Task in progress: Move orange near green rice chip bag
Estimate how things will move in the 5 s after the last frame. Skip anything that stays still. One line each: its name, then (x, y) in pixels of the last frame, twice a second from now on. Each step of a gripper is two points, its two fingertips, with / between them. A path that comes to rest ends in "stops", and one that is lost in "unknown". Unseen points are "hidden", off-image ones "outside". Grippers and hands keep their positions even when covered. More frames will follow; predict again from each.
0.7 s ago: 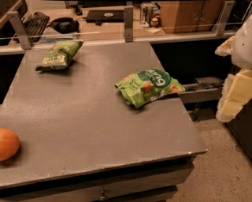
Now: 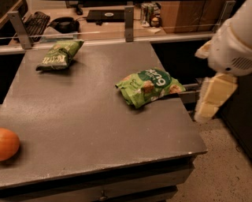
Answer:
orange: (4, 144) (4, 144) (4, 144) (4, 144) (4, 144) (4, 144) (4, 144) (4, 144) (6, 137) (20, 121) (54, 95)
robot gripper: (200, 120)/(197, 54) (153, 116)/(152, 52) (130, 116)/(131, 53) (103, 123)/(107, 58) (46, 142)/(55, 68) (5, 159)/(12, 80) (0, 168)/(1, 97) (0, 170)/(0, 122) (1, 161)/(3, 122) (16, 142)/(18, 107) (56, 111)/(51, 82)

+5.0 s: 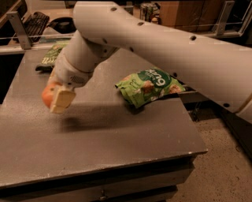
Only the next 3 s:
orange: (54, 95) (78, 92) (101, 88) (108, 84) (110, 84) stops
green rice chip bag: (149, 87) (149, 87) (149, 87) (153, 86) stops
robot gripper: (56, 111)/(51, 82) (79, 106)/(73, 78) (102, 101)/(95, 75) (109, 98)/(101, 72) (114, 101)/(104, 69) (120, 104)/(106, 65) (126, 105)/(109, 58)

